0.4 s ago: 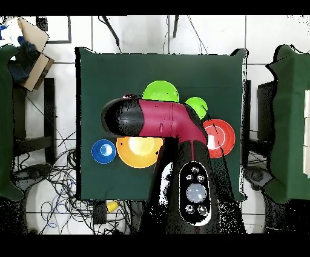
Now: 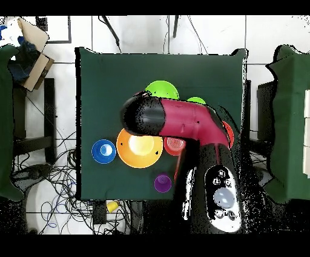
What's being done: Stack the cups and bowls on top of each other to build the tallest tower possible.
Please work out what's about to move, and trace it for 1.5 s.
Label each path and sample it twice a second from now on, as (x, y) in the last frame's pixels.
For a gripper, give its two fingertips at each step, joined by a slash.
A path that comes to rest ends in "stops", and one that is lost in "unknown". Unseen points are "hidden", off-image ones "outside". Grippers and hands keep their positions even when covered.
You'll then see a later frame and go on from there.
gripper: (151, 100)/(159, 109) (175, 106)/(182, 115) (168, 120)/(175, 128) (152, 131)/(161, 138)

